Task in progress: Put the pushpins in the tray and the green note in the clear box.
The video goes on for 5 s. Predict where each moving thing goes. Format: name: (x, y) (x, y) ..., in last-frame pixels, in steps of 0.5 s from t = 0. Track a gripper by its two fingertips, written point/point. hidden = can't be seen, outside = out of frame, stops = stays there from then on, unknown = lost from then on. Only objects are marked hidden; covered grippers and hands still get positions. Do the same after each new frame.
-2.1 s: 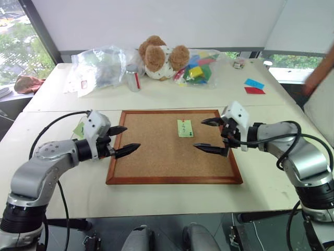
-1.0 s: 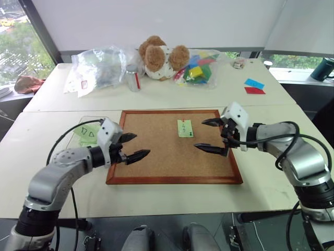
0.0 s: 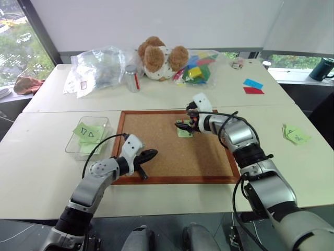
red pushpin: (183, 121) (181, 121) hidden hidden hidden hidden hidden hidden (235, 125) stops
right gripper: (187, 113)/(175, 124) (181, 119)/(177, 121) (180, 120)/(178, 121) (201, 95)/(199, 97) (230, 112)/(228, 114) (230, 118)/(224, 122) (223, 113)/(209, 121) (192, 129)/(185, 135) (188, 133)/(185, 136) (197, 129)/(195, 130) (220, 120)/(219, 121)

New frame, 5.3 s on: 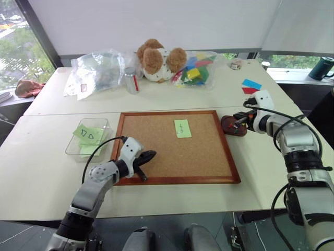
green paper note: (183, 129) (182, 129) (182, 129) (182, 129) (182, 129) (182, 129) (184, 114) (182, 121) (177, 125) (171, 127) (169, 127)
left gripper: (154, 152)/(157, 152) (154, 152)/(156, 152) (154, 152)/(156, 152) (154, 152)/(156, 152) (154, 152)/(156, 152) (153, 152)/(156, 152) (153, 152)/(156, 152) (149, 137)/(158, 140) (162, 124)/(171, 123) (174, 123)/(183, 120) (175, 124)/(179, 122)
right gripper: (234, 115)/(233, 116) (231, 119)/(227, 121) (236, 111)/(222, 119) (200, 116)/(187, 127) (184, 125)/(174, 134) (177, 132)/(175, 134) (180, 118)/(178, 119) (179, 126)/(177, 127) (175, 132)/(173, 134) (169, 135)/(167, 136) (168, 135)/(166, 136)

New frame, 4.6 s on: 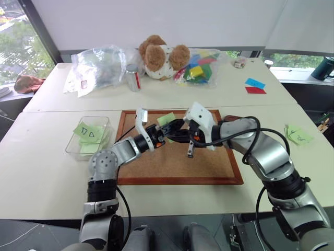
green paper note: (170, 127) (169, 127) (166, 130) (163, 129) (162, 128) (160, 128) (150, 119) (114, 118) (72, 123) (89, 132) (91, 133)
left gripper: (176, 124)/(185, 121) (174, 124)/(177, 122) (171, 128)/(173, 127) (168, 127)/(171, 125) (167, 126)/(170, 124) (165, 126)/(168, 124) (153, 113)/(155, 112) (117, 113)/(119, 111) (78, 119)/(80, 118) (75, 125)/(100, 128) (82, 92)/(107, 101)
right gripper: (168, 135)/(166, 136) (168, 135)/(166, 136) (173, 126)/(172, 127) (208, 106)/(206, 107) (234, 114)/(231, 116) (239, 111)/(225, 118) (218, 106)/(207, 122) (197, 114)/(193, 136) (185, 119)/(184, 144) (186, 123)/(185, 149) (187, 121)/(185, 146)

